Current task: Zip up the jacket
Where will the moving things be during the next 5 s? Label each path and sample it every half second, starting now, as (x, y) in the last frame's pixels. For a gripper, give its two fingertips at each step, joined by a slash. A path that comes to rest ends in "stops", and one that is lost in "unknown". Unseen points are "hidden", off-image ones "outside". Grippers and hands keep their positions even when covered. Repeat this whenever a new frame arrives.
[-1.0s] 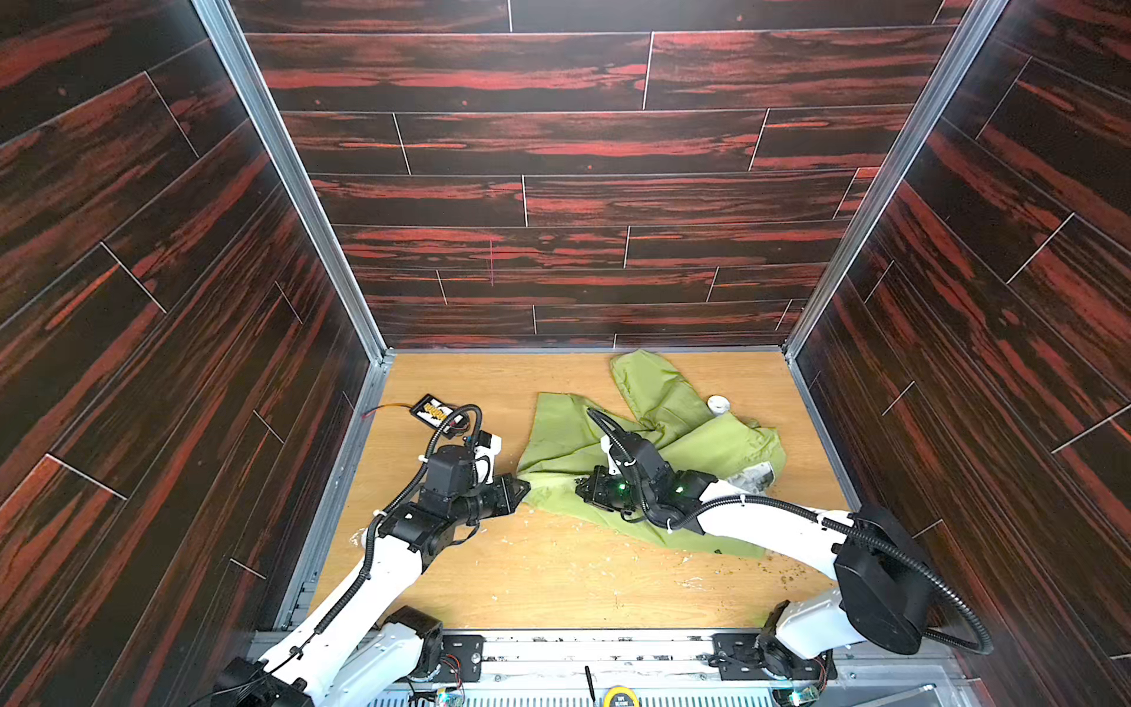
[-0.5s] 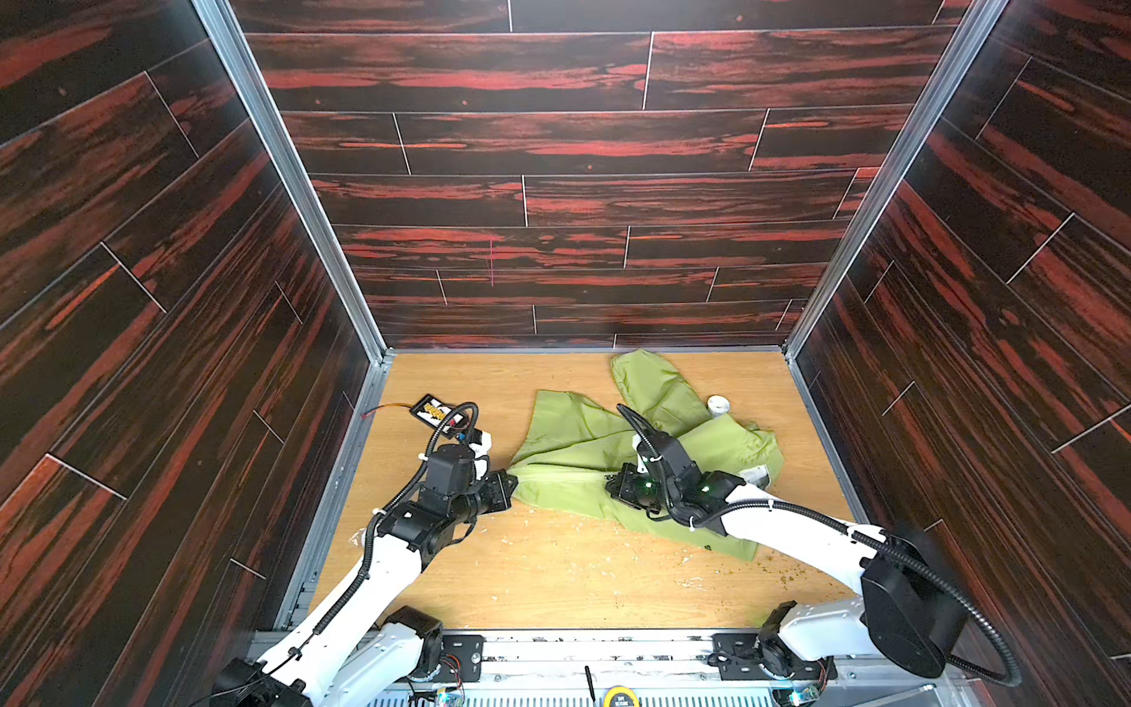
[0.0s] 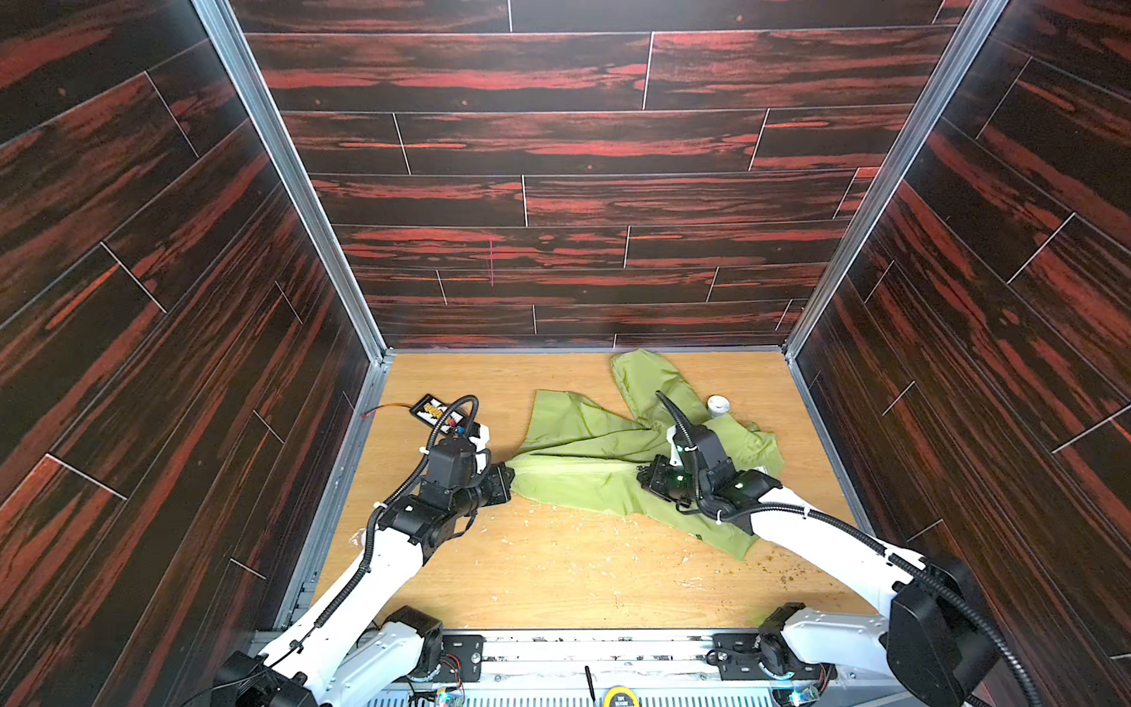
green jacket: (647, 458) (644, 454) (641, 448) (637, 434) (625, 436) (619, 442) (619, 449) (614, 458) stops
robot's left gripper: (510, 473)/(512, 473) (503, 468)/(506, 467) (496, 463)/(499, 463) (493, 427)/(495, 427) (462, 423)/(464, 422) (463, 425)/(465, 424) (478, 443)/(480, 442) (456, 474)/(471, 464) (416, 434)/(459, 417) (386, 439)/(432, 421) (389, 466)/(432, 447)
robot's right gripper: (640, 477)/(640, 477) (678, 465)/(678, 465) (693, 458)/(694, 459) (709, 408)/(710, 409) (732, 426)/(732, 427) (744, 429)/(745, 429) (743, 444)/(744, 444) (740, 473)/(756, 494) (787, 407)/(810, 427) (788, 403)/(819, 421) (759, 458)/(794, 472)

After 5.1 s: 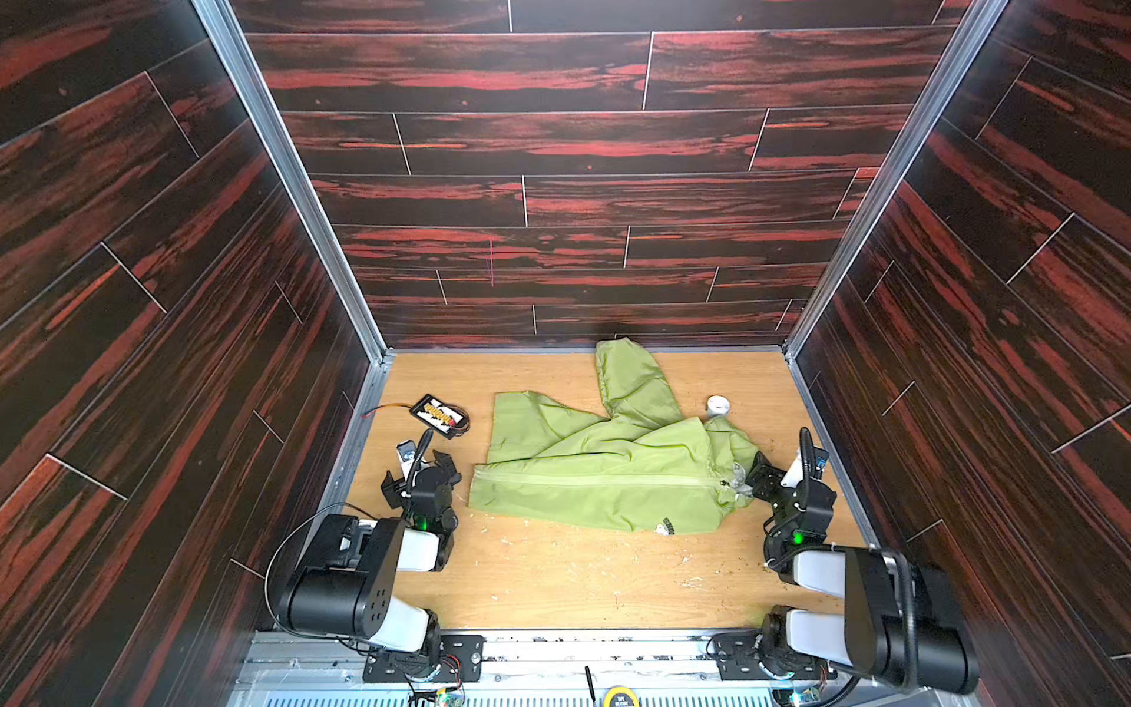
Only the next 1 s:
robot's right gripper: (758, 453)/(793, 465) (738, 429)/(780, 436) (733, 434)/(775, 440)

